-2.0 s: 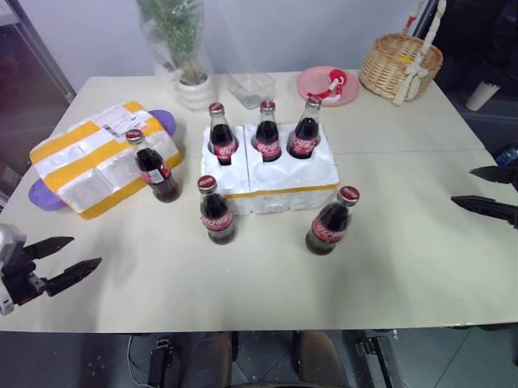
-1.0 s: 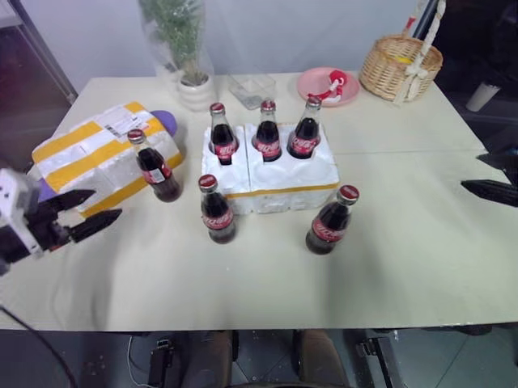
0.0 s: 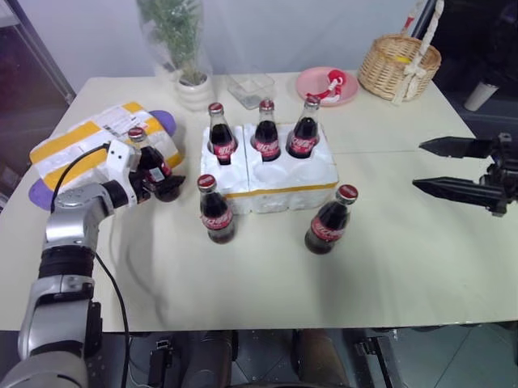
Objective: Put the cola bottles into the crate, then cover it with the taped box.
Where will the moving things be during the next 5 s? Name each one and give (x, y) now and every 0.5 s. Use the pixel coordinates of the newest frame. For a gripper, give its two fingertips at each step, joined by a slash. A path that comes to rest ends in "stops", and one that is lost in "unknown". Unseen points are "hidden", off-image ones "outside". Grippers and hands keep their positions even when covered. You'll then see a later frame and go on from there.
glass cola bottle: (155, 167) (177, 134) (205, 115) (244, 107) (271, 132) (274, 166) (270, 162) (272, 163) stops
glass cola bottle: (216, 212) (216, 212) (216, 212) (216, 212) (216, 212) (216, 212) (216, 212) (218, 211) (221, 210) (223, 209) (206, 217)
left gripper: (158, 162)/(185, 178) (188, 132)/(209, 150) (222, 118)/(238, 136) (260, 113)/(273, 131) (286, 137)/(295, 157) (265, 130)/(270, 158) (182, 110)/(186, 141) (196, 141)/(205, 173) (210, 173)/(224, 205) (223, 198)/(240, 230) (209, 210)/(221, 232)
right gripper: (418, 145)/(412, 182) (413, 154)/(404, 190) (410, 162)/(400, 198) (417, 165)/(403, 199) (422, 165)/(405, 197) (415, 161)/(399, 193) (395, 155)/(382, 186) (396, 158)/(388, 192) (398, 160)/(393, 199) (399, 162)/(397, 202) (398, 164)/(393, 203)

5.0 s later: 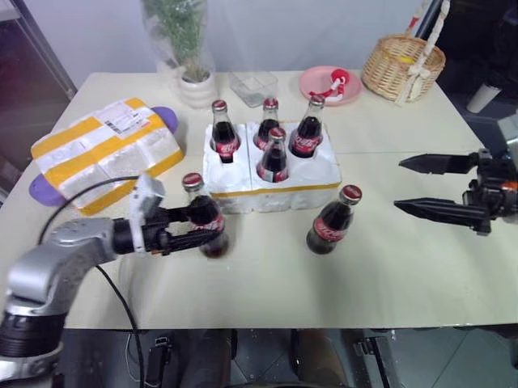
glass cola bottle: (206, 217) (199, 118) (219, 155) (225, 164) (227, 167) stops
glass cola bottle: (331, 223) (331, 223) (331, 223) (331, 223) (331, 223) (332, 223) (329, 205) (320, 161) (314, 158) (317, 160) (319, 162)
left gripper: (209, 210)/(221, 232) (203, 119)/(222, 137) (223, 154)/(233, 172) (188, 170)/(191, 203) (223, 189)/(228, 228) (237, 183)/(244, 221) (244, 184)/(249, 222) (246, 178)/(253, 216) (206, 176)/(217, 212) (111, 185)/(126, 213) (16, 194)/(36, 213)
right gripper: (398, 164)/(393, 203) (395, 162)/(388, 200) (393, 169)/(383, 203) (401, 197)/(389, 231) (363, 209)/(346, 240) (339, 212)/(322, 238) (327, 194)/(308, 214) (316, 155)/(298, 174) (323, 147)/(306, 168) (356, 141)/(339, 165) (388, 134)/(372, 162)

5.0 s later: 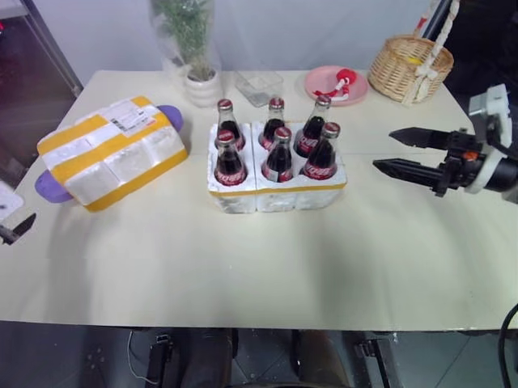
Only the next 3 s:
white foam box with yellow tape: (106, 158) (110, 150) (115, 141) (107, 89) (220, 28) (257, 89) (264, 127)
left gripper: (16, 194)/(36, 213) (33, 182)/(48, 202) (54, 166)/(64, 179) (29, 117)/(41, 129) (111, 34)/(122, 55) (158, 81)/(163, 98) (164, 111)/(175, 154)
right gripper: (388, 134)/(372, 162) (408, 131)/(387, 158) (429, 129)/(404, 155) (454, 135)/(425, 158) (445, 144)/(416, 166) (438, 153)/(409, 172) (435, 156)/(407, 175)

